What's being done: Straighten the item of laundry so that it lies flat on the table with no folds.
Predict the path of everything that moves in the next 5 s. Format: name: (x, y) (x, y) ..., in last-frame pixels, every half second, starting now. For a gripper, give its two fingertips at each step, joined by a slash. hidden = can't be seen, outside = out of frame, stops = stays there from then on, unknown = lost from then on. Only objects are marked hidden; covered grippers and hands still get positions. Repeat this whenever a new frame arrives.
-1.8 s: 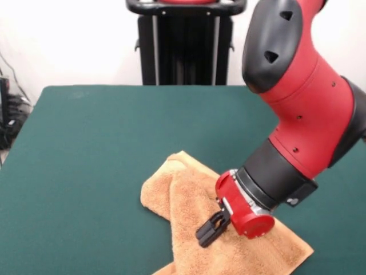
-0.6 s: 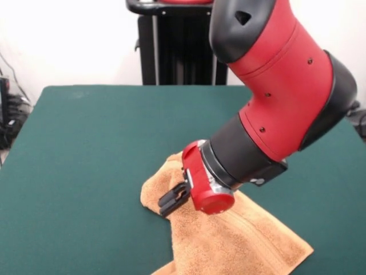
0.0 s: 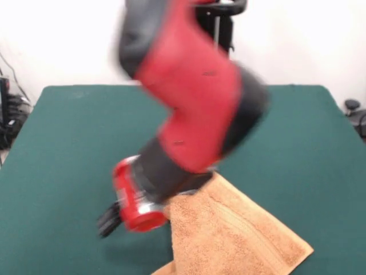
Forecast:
gripper: (105, 227)/(105, 227) outside outside outside outside (30, 194)/(30, 194) (67, 192)/(67, 192) (82, 196)/(82, 196) (99, 210)/(99, 210) (104, 225)/(104, 225) (107, 227)/(107, 227)

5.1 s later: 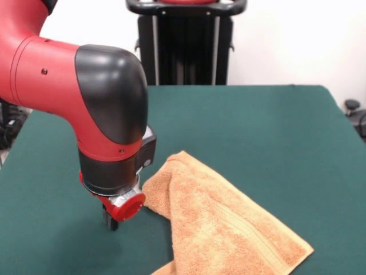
orange towel: (217, 230) (217, 230) (220, 230) (220, 230) (220, 230) (222, 229) (224, 227) (225, 227) (224, 228) stops
gripper: (108, 227)/(108, 227) (131, 224)/(131, 224) (162, 218)/(162, 218) (159, 221)/(159, 221) (160, 221)/(160, 221) (167, 214)/(167, 214) (170, 209)/(170, 209) (173, 203)/(173, 203) (173, 200)/(173, 200) (171, 213)/(171, 213) (171, 214)/(171, 214)

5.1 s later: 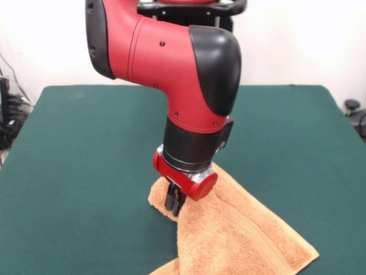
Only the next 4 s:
orange towel: (223, 230) (222, 231) (222, 231) (222, 231) (222, 230) (224, 225) (225, 224) (228, 224) (232, 223)
gripper: (171, 214)/(170, 214) (172, 228)/(157, 214) (168, 233)/(153, 219) (168, 233)/(153, 219) (170, 227)/(155, 212) (175, 211)/(161, 196) (176, 208)/(163, 193) (184, 203)/(170, 188) (212, 201)/(197, 186)

